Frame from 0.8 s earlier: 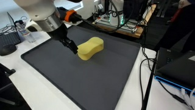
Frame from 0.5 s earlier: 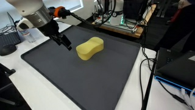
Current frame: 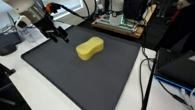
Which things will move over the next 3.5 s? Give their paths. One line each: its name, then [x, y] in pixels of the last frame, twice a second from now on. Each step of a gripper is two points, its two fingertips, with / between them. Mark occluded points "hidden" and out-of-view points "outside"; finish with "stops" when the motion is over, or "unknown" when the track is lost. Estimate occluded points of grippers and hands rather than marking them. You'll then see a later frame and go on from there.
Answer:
gripper: [57, 41]/[68, 42] [59, 41]/[69, 38] [58, 39]/[67, 36] [59, 38]/[65, 35] [64, 35]/[69, 33] [74, 30]/[78, 29] [85, 24]/[91, 26] [88, 13]/[97, 16]

